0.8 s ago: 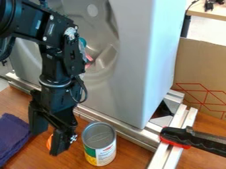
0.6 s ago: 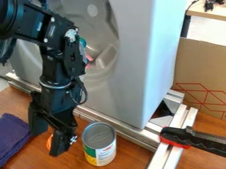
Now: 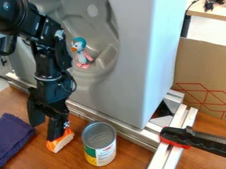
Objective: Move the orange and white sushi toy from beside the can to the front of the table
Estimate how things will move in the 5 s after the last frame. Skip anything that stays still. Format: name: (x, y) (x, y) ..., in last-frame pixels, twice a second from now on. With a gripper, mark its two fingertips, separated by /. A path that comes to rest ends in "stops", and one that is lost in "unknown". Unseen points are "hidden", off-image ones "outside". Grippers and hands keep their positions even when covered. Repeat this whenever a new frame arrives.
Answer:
orange and white sushi toy: (60, 140) (60, 140) (60, 140) (60, 140) (58, 137) (52, 131) (54, 150) (67, 166) (70, 168) (67, 168) (67, 168)
black robot gripper: (37, 123)/(55, 139) (37, 126)/(54, 142) (40, 132)/(56, 146) (43, 137)/(59, 150) (44, 138)/(57, 147) (37, 135)/(50, 143) (36, 155)/(48, 167) outside outside outside outside

